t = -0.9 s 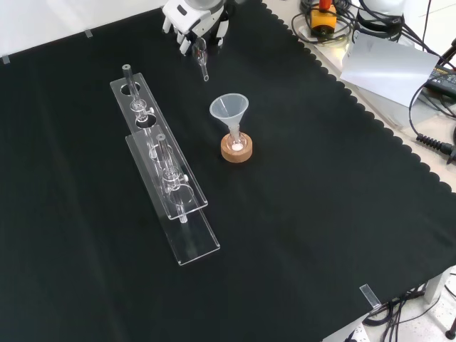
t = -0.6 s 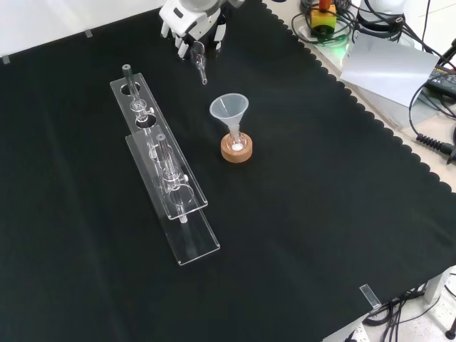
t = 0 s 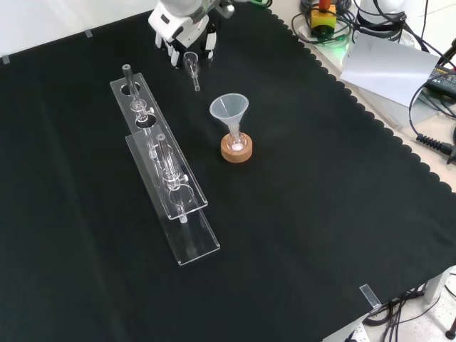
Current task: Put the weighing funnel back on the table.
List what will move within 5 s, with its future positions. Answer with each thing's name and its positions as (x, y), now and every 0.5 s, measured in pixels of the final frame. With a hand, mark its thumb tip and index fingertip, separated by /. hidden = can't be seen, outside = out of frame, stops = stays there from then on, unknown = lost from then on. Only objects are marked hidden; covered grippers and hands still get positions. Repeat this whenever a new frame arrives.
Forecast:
glass weighing funnel: (192, 68) (190, 82) (189, 95) (190, 104) (191, 106) (195, 108) (197, 109) (197, 111) stops
white robot hand: (209, 65)/(182, 68) (205, 80)/(181, 83) (203, 93)/(179, 96) (203, 102)/(180, 104) (204, 104)/(182, 106) (207, 106)/(185, 108) (210, 107)/(188, 110) (209, 107)/(185, 115) (209, 107)/(182, 118) (209, 99)/(178, 111) (209, 85)/(174, 93)

